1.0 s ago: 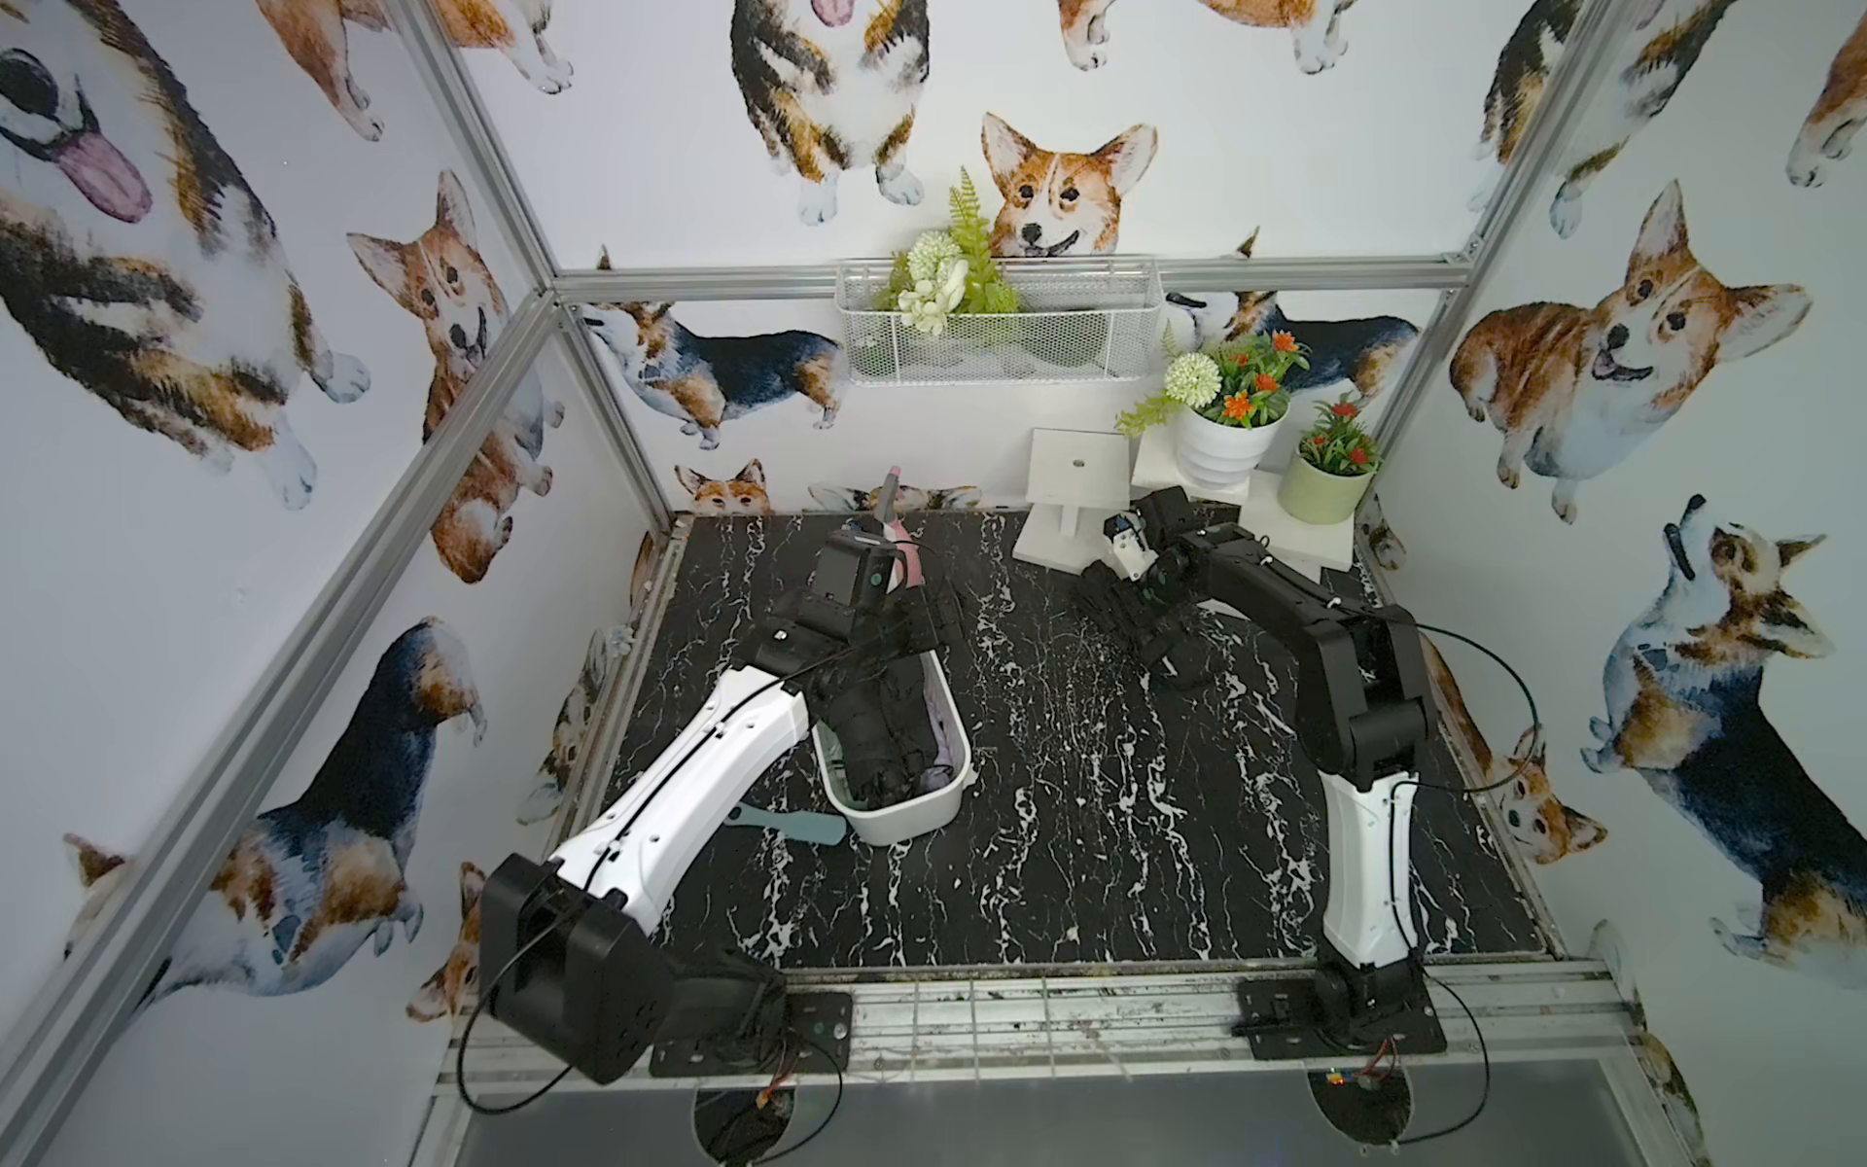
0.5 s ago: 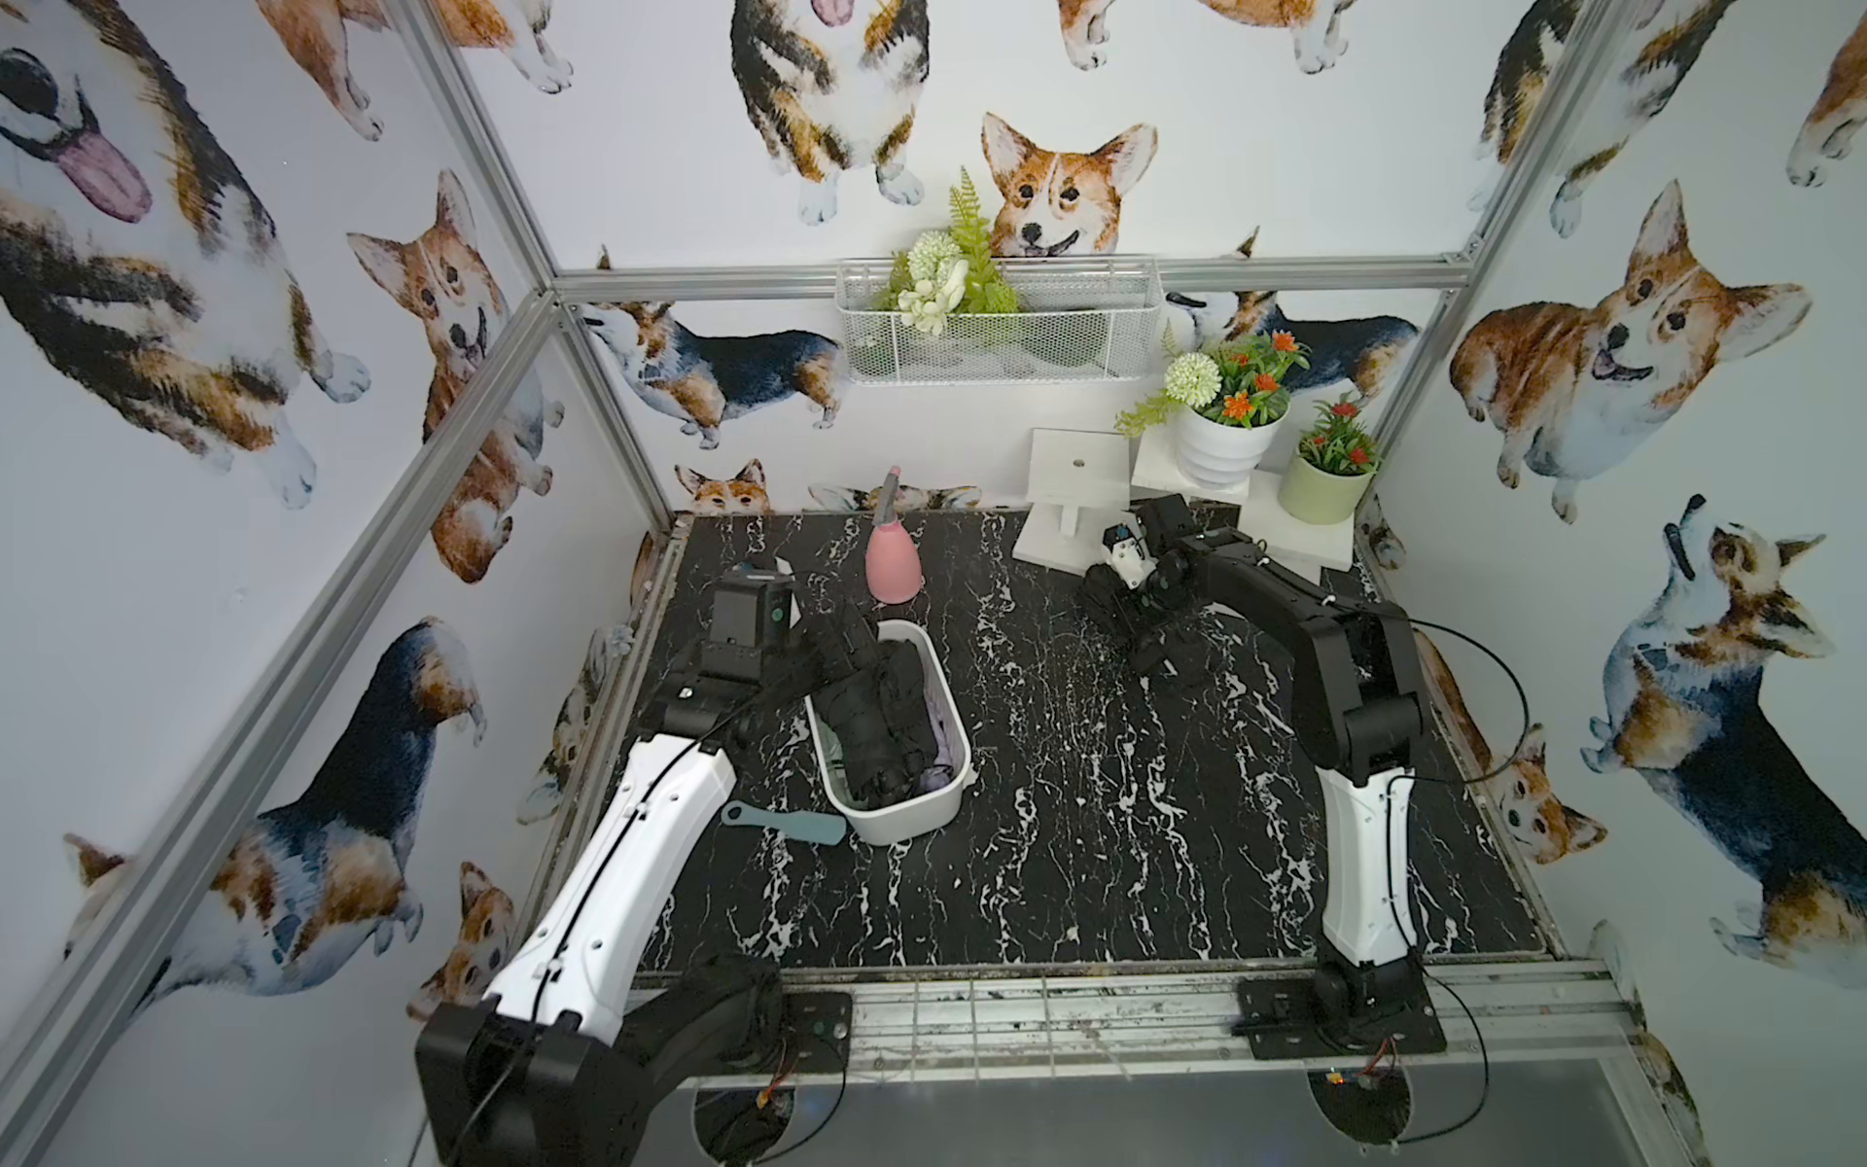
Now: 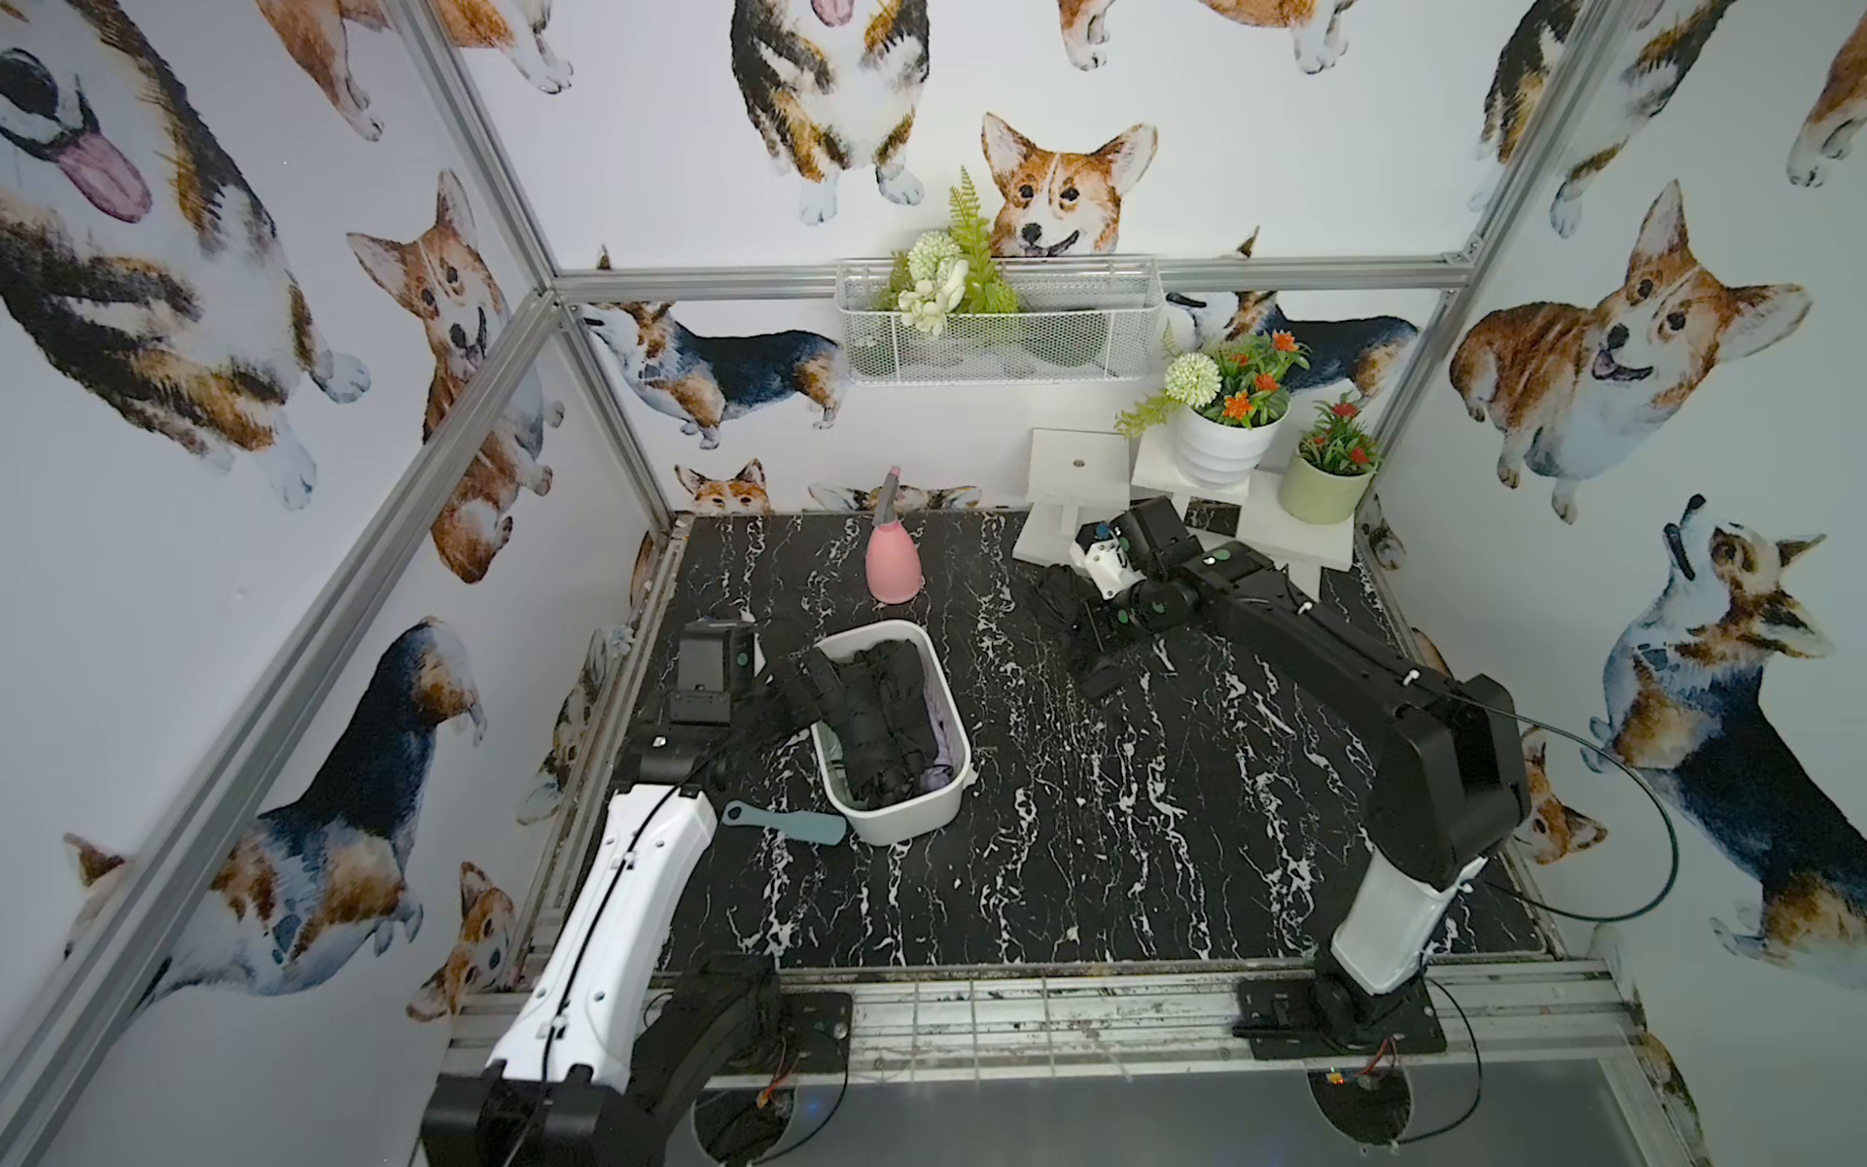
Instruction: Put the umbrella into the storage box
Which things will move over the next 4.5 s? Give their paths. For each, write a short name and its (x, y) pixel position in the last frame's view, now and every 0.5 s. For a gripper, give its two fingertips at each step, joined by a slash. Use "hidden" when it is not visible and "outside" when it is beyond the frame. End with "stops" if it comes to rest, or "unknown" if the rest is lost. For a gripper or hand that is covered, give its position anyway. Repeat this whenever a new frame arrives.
black folded umbrella: (1088, 636) (945, 668) (936, 687) (927, 705) stops
robot's left gripper: (777, 708)/(840, 672) (780, 722)/(840, 689) (781, 722)/(841, 688) (779, 724)/(839, 691) (773, 725)/(832, 690) (759, 717)/(822, 679) (691, 717)/(757, 673) (671, 714)/(738, 679) (714, 693)/(785, 672) (715, 688)/(786, 670)
robot's right gripper: (1074, 637)/(1089, 633) (946, 674)/(962, 670) (899, 692)/(934, 689) (902, 676)/(952, 666) (901, 693)/(924, 688) (917, 670)/(941, 665) (1099, 633)/(1152, 638) (1197, 646)/(1259, 657) (1244, 652)/(1312, 662) (1245, 685)/(1315, 693)

